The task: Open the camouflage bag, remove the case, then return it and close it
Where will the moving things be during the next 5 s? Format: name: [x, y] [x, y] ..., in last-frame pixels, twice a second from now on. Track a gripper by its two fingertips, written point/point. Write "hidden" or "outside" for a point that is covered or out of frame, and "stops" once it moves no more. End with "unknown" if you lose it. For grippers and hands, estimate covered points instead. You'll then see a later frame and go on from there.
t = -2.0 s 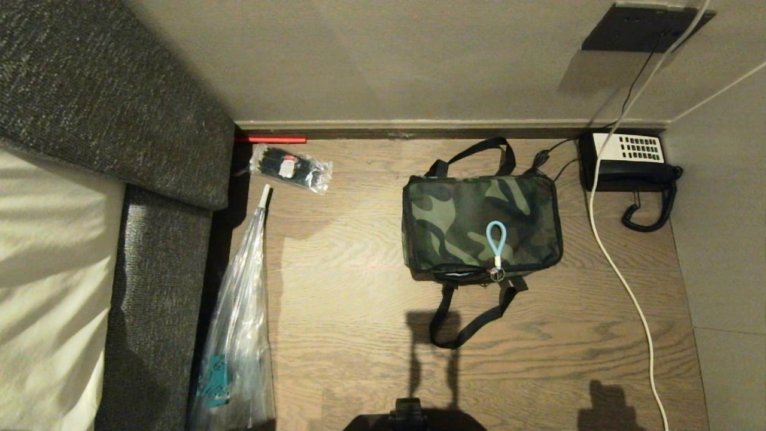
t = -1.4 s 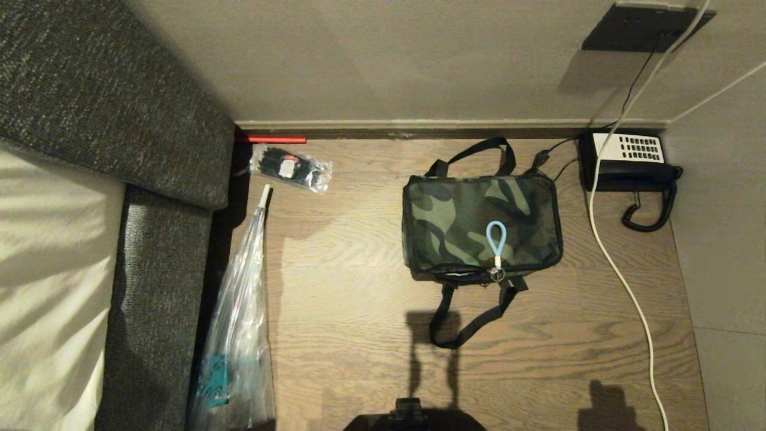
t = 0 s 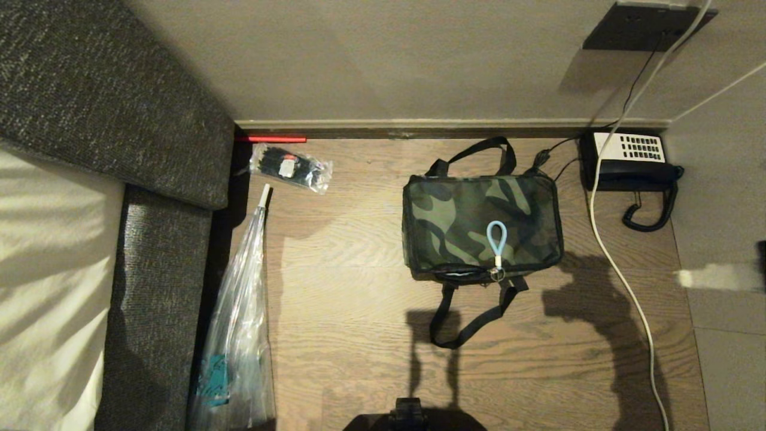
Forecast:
blue zipper pull loop: [497, 245] [497, 245] [497, 245] [497, 245] [495, 244] [493, 244] [501, 244] [527, 254] [538, 250] [544, 250] [552, 254]
robot's right gripper: [684, 276]/[685, 276] [539, 277]/[554, 271] [504, 250]/[534, 239] [479, 240]/[514, 229] [467, 241]/[501, 229] [480, 234]/[488, 231] [497, 229]/[498, 229] [529, 245]/[530, 245] [545, 241]/[546, 241] [553, 243]/[555, 242] [565, 250]/[567, 250]

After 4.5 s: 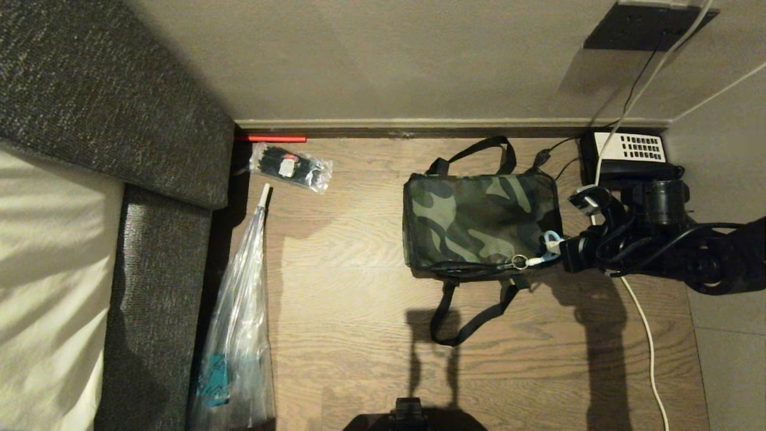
blue zipper pull loop: [543, 250] [551, 254] [559, 255] [568, 255] [581, 257] [593, 257] [603, 255] [612, 252] [619, 250] [603, 257] [589, 262]
robot's right gripper: [553, 242]/[554, 242] [564, 250]/[566, 249] [571, 251]/[572, 251] [580, 252]/[581, 252] [593, 255]/[595, 254] [608, 254]/[609, 254] [619, 253]/[621, 252] [632, 250]/[634, 249] [636, 246]/[638, 246] [612, 252]/[614, 252] [593, 260]/[594, 259]

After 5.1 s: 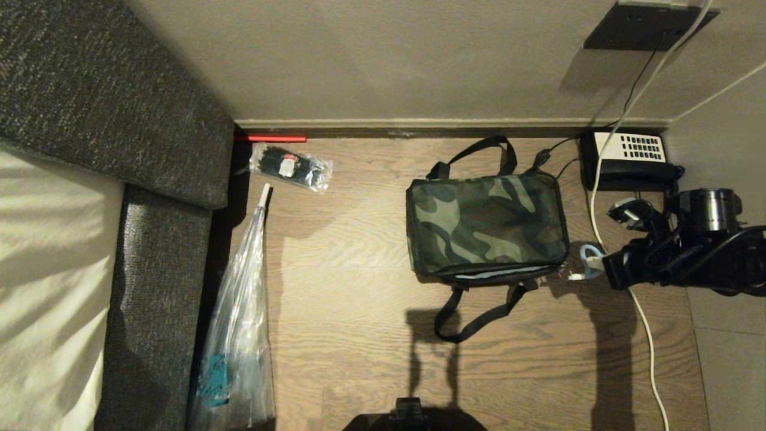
blue zipper pull loop: [588, 262] [587, 262] [586, 262] [581, 259] [578, 258] [578, 261] [577, 262] [575, 260] [573, 256] [572, 254] [579, 244]
robot's left gripper: outside outside outside [77, 276]/[80, 276] [311, 213]/[313, 213] [404, 226]/[406, 225] [444, 234]/[446, 233] [449, 245]/[451, 245] [448, 244]/[449, 243] [443, 248]/[445, 247] [441, 255]/[443, 254]
robot's right gripper: [591, 260]/[593, 260] [587, 258]/[588, 258] [587, 260]/[589, 259] [580, 253]/[582, 253] [577, 254]/[578, 254] [576, 257]/[578, 257] [575, 260]/[576, 260] [574, 257]/[575, 256] [573, 252]/[574, 252] [572, 248]/[573, 248] [572, 235]/[573, 235]

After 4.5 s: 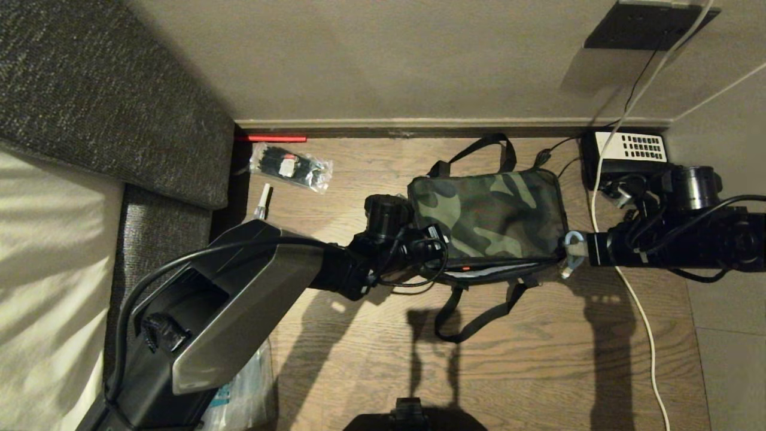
blue zipper pull loop: [572, 254] [580, 243] [587, 232] [593, 222] [595, 211] [599, 205] [609, 205] [613, 201] [604, 194] [592, 184] [586, 172]
robot's right gripper: [572, 247]/[573, 247] [572, 235]/[574, 235] [590, 224]/[591, 224] [600, 211]/[602, 211] [603, 196]/[604, 196] [611, 187]/[612, 187] [628, 187]/[629, 187] [633, 191]/[635, 192] [619, 184]/[621, 184] [593, 168]/[594, 168] [589, 159]/[590, 159]

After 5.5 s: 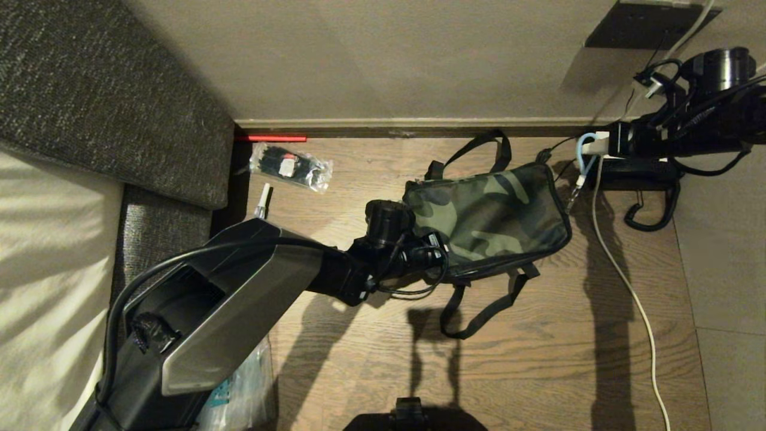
blue zipper pull loop: [584, 160] [586, 142] [586, 132] [585, 135] [583, 134] [583, 119] [582, 120] stops
robot's left gripper: [441, 255]/[443, 254] [441, 254]/[443, 254] [442, 255]/[444, 254] [445, 257]/[447, 257] [448, 258]/[450, 258] [449, 258]/[450, 258] [448, 260]/[450, 259] [447, 265]/[448, 264] [444, 267]/[446, 266] stops
robot's right gripper: [591, 142]/[592, 142] [595, 123]/[596, 123] [595, 112]/[596, 112] [592, 119]/[594, 119] [590, 115]/[591, 116] [597, 97]/[597, 98] [595, 101]/[596, 102] [594, 103]/[595, 103] [595, 100]/[596, 101] [601, 89]/[602, 89] [602, 80]/[603, 81]

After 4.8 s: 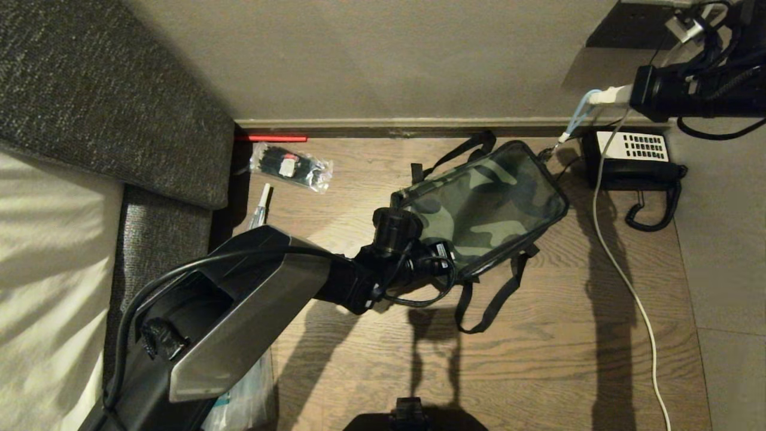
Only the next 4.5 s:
camouflage bag: [480, 213] [478, 212] [476, 212] [476, 212] [476, 212] [476, 212] [475, 211] [470, 208] [466, 204] [462, 203]
blue zipper pull loop: [577, 117] [574, 121] [567, 134] [561, 154] [577, 177] hidden hidden hidden hidden hidden
robot's left gripper: [444, 270]/[445, 269] [444, 271]/[445, 271] [444, 273]/[445, 272] [445, 272]/[446, 272] [446, 272]/[448, 272] [447, 271]/[448, 270] [445, 264]/[447, 263] [438, 250]/[440, 249] [432, 243]/[434, 242] [422, 238]/[423, 238]
robot's right gripper: [602, 83]/[603, 83] [600, 82]/[601, 82] [584, 118]/[585, 118] [578, 145]/[579, 145] [598, 177]/[599, 177] [587, 181]/[607, 183] [577, 184]/[603, 198] [552, 134]/[568, 169] [544, 138]/[560, 175] [543, 135]/[555, 176]

